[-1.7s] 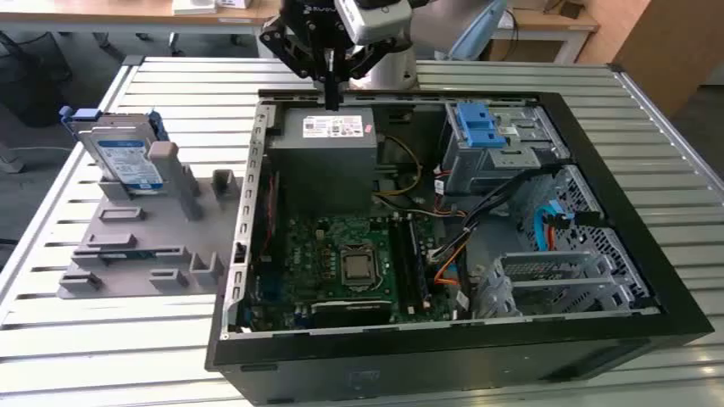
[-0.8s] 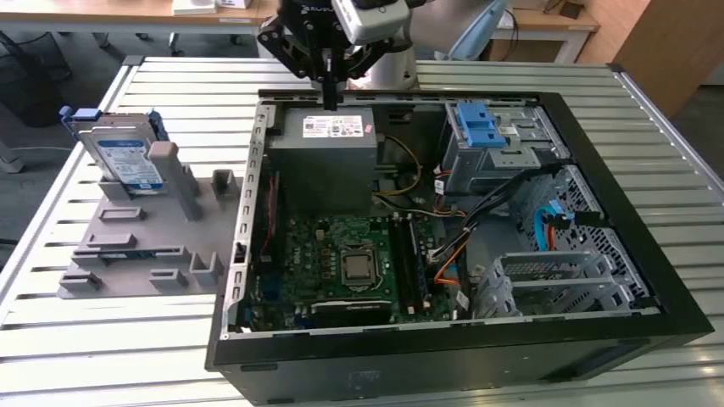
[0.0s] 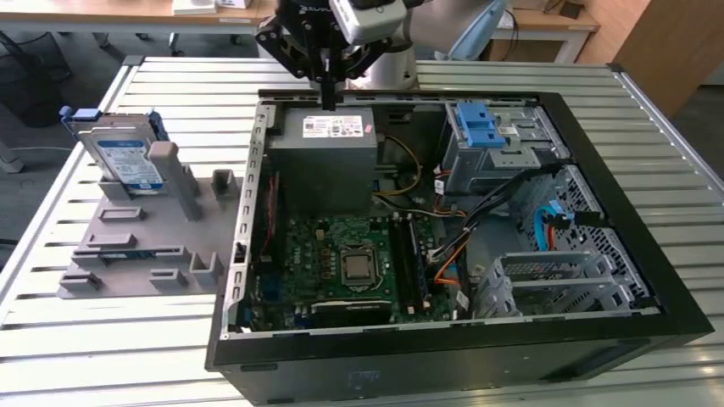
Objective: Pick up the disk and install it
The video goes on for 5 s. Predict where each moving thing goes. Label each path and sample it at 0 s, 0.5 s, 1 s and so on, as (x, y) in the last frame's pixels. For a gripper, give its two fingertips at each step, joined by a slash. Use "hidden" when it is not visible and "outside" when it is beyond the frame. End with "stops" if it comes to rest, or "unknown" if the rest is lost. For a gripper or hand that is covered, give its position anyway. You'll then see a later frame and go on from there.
gripper: (331, 108)/(331, 108) (329, 108)/(329, 108) (326, 108)/(326, 108) (324, 108)/(324, 108) (323, 109)/(323, 109) (322, 109)/(321, 109) stops

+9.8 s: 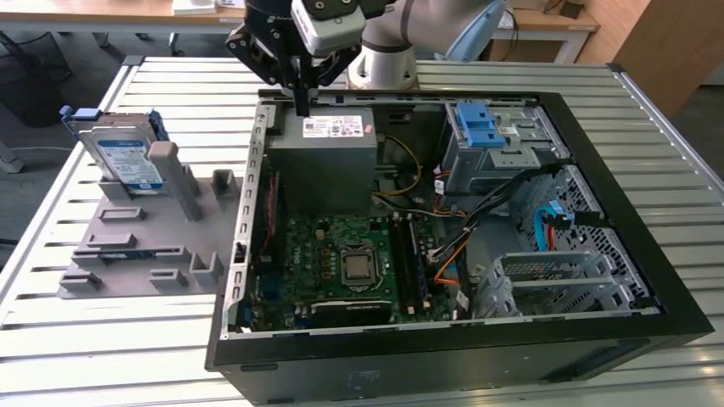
gripper: (307, 114)/(306, 114) (306, 114)/(305, 114) (301, 114)/(301, 114) (295, 113)/(295, 113) (289, 112)/(289, 112) (284, 111)/(283, 111) (278, 110)/(278, 110) (271, 109)/(270, 109) (263, 109)/(262, 109) (255, 108)/(254, 108) (244, 106)/(243, 106)

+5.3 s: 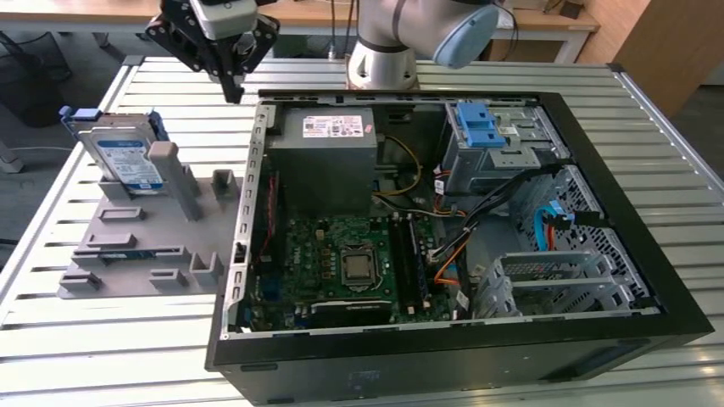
gripper: (239, 103)/(238, 103) (230, 98)/(229, 98) (217, 97)/(216, 97) (200, 97)/(199, 97) (190, 97)/(190, 97) (172, 96)/(171, 96) (155, 93)/(154, 93) (137, 92)/(137, 92) (126, 92)/(125, 92) (113, 92)/(112, 92) (97, 93)/(97, 93)

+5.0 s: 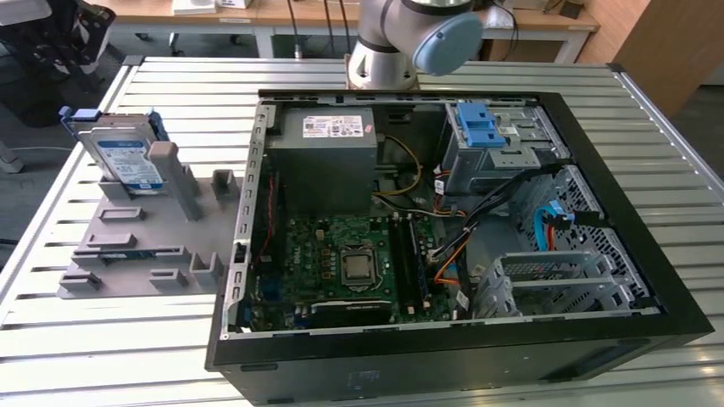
gripper: (97, 93)/(97, 93) (83, 96)/(83, 96) stops

